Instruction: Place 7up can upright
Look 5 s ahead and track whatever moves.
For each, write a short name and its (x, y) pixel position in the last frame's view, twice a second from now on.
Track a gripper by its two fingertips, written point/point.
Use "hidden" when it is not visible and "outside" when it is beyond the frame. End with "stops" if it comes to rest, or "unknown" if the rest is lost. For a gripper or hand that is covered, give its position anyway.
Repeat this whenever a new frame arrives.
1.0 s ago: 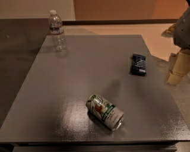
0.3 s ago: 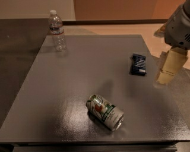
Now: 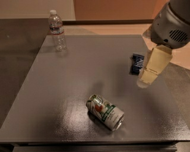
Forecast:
robot gripper with tan fingers: (142, 86)/(144, 36) (119, 88)/(134, 41) (101, 93)/(121, 49) (94, 95)/(119, 54) (91, 97)/(117, 56) (88, 101)/(115, 60) (84, 110)/(114, 70) (81, 120)/(113, 80) (81, 126)/(113, 89) (86, 126)/(112, 94) (96, 121)/(109, 103)

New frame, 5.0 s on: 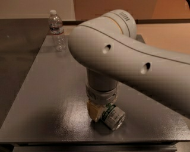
white and green 7up can: (106, 112) (105, 106) (101, 94) (96, 83) (91, 76) (91, 78) (91, 78) (89, 78) (85, 80) (85, 84) (85, 86)
robot gripper with tan fingers: (96, 121)/(109, 103) (95, 114)/(108, 97) (89, 102)/(102, 85) (84, 89)/(96, 73) (80, 80)/(91, 67) (81, 80)/(91, 68) (83, 80)/(91, 68) (81, 83)/(88, 68) (79, 88)/(85, 70) (79, 91)/(85, 73) (79, 94)/(85, 75)

